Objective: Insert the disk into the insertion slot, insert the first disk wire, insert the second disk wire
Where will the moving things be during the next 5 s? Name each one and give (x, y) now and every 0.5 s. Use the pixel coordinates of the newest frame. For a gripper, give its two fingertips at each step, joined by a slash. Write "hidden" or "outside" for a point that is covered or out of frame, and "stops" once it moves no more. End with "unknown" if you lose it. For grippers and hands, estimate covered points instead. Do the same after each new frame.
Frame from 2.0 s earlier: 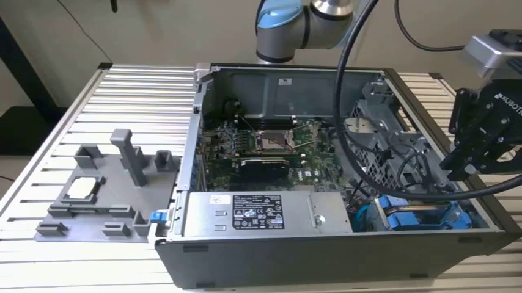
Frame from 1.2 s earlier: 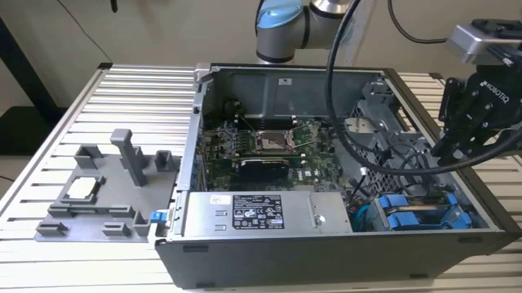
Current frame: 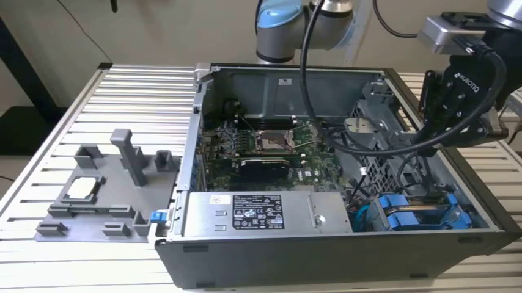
gripper: (418, 145)/(424, 153) (408, 145)/(413, 153) (397, 145)/(402, 154) (390, 145)/(395, 154) (390, 145)/(395, 154) (390, 146)/(395, 154) (391, 150)/(397, 158) (390, 151)/(396, 159) (387, 151)/(393, 159) stops

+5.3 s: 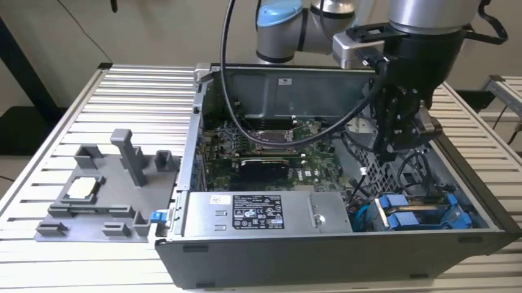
gripper: (381, 151)/(387, 158) (378, 150)/(383, 157) (377, 147)/(382, 154) (378, 147)/(383, 155) (378, 148)/(384, 155) (379, 149)/(384, 155) (380, 151)/(382, 154) (380, 151)/(382, 154) (383, 154)/(385, 156) (388, 158)/(390, 160) (392, 162)/(395, 165)

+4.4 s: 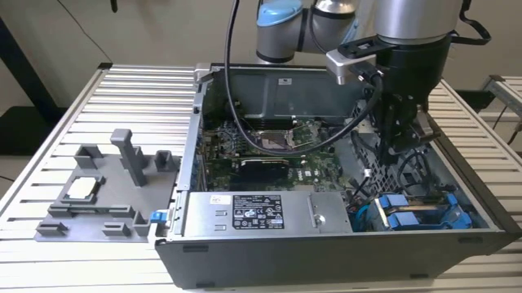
black disk wire: (373, 153) (376, 155) (380, 157) (384, 159) (387, 161) (390, 163) (393, 165) (395, 167) (396, 168) (393, 165) (393, 164)
gripper: (387, 157)/(389, 160) (391, 161)/(394, 164) (396, 166)/(398, 169) (400, 172)/(403, 175) (406, 177)/(408, 180) (411, 182)/(414, 185) (417, 187)/(420, 190) (423, 192)/(426, 195) (423, 192)/(426, 195) (417, 183)/(419, 187) (418, 184)/(421, 188)

